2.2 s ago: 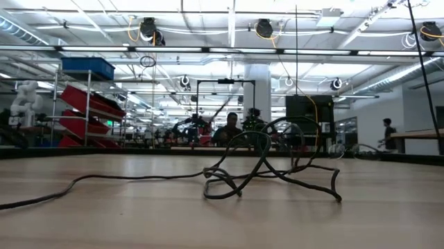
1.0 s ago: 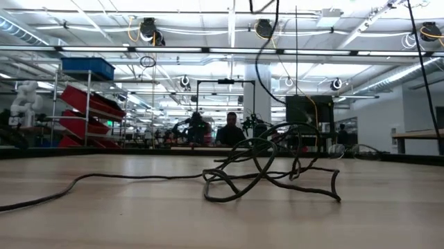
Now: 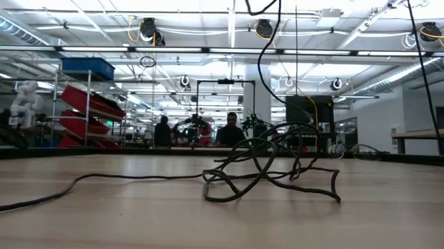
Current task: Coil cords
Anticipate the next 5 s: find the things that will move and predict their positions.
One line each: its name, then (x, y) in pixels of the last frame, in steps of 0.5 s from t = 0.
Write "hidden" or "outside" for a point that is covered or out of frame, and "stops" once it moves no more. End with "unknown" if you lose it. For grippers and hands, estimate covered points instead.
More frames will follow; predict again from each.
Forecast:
black cord: (238, 148) (238, 146) (239, 145) (234, 147) (230, 150) (227, 152) (232, 152) (234, 151) (232, 148) (226, 149) (221, 151)

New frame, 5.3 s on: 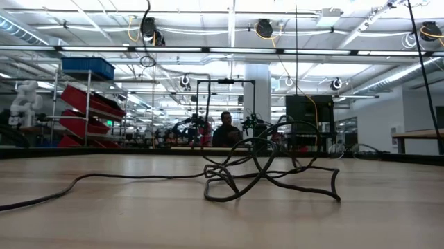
black cord: (217, 151) (221, 150) (228, 149) (221, 146) (222, 146) (220, 146) (217, 146) (225, 154) stops

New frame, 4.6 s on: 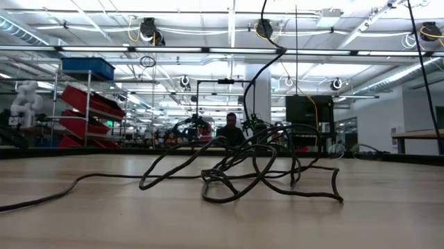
black cord: (226, 154) (227, 154) (226, 154) (226, 154) (227, 154) (226, 154) (224, 154) (215, 151) (215, 149) (221, 152) (222, 152)

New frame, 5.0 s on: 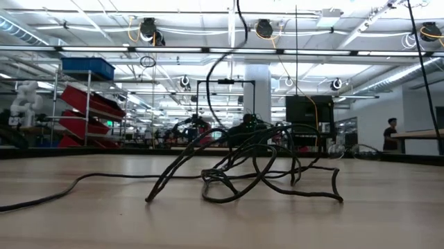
black cord: (222, 152) (221, 153) (221, 153) (220, 152) (218, 151) (216, 150) (215, 148) (212, 146) (209, 144) (209, 150) (213, 148)

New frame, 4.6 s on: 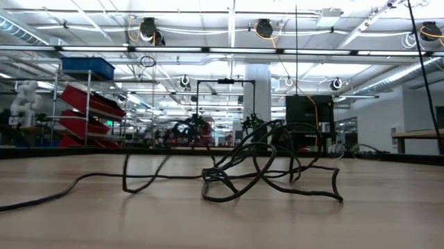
black cord: (210, 151) (214, 148) (219, 147) (220, 147) (220, 147) (217, 147) (210, 149) (212, 151) (220, 145) (225, 147) (220, 151)

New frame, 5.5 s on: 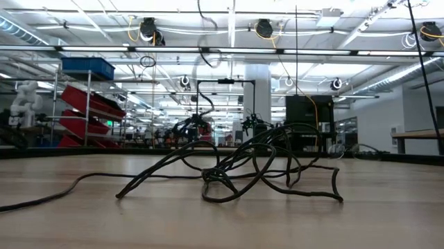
black cord: (214, 150) (210, 154) (208, 152) (207, 149) (206, 142) (221, 151) (212, 149) (209, 150) (205, 151) stops

